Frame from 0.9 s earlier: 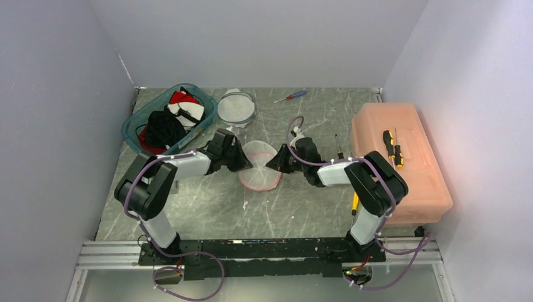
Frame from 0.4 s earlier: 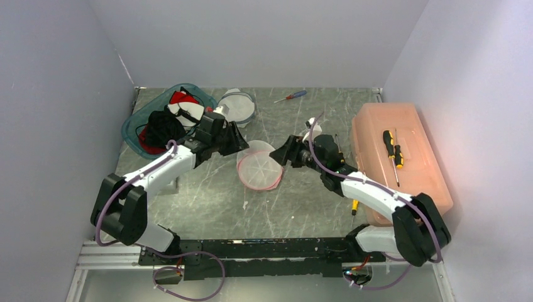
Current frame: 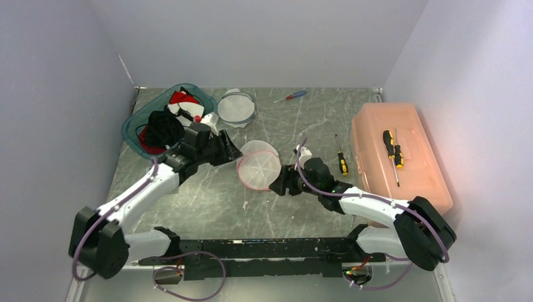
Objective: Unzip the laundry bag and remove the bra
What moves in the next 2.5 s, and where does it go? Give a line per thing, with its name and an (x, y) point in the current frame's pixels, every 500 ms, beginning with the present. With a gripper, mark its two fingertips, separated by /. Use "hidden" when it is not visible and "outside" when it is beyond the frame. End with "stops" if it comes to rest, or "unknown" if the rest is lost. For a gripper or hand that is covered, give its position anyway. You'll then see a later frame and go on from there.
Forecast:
robot's left gripper: (232, 156)/(241, 154) (219, 163)/(228, 161) (208, 167)/(218, 164) (193, 162)/(214, 156) (179, 151)/(203, 144) (179, 155)/(203, 148)
robot's right gripper: (270, 186)/(282, 183) (271, 187)/(281, 186) (271, 175)/(281, 174) (295, 157)/(316, 157) (314, 146)/(335, 156) (296, 144)/(319, 146)

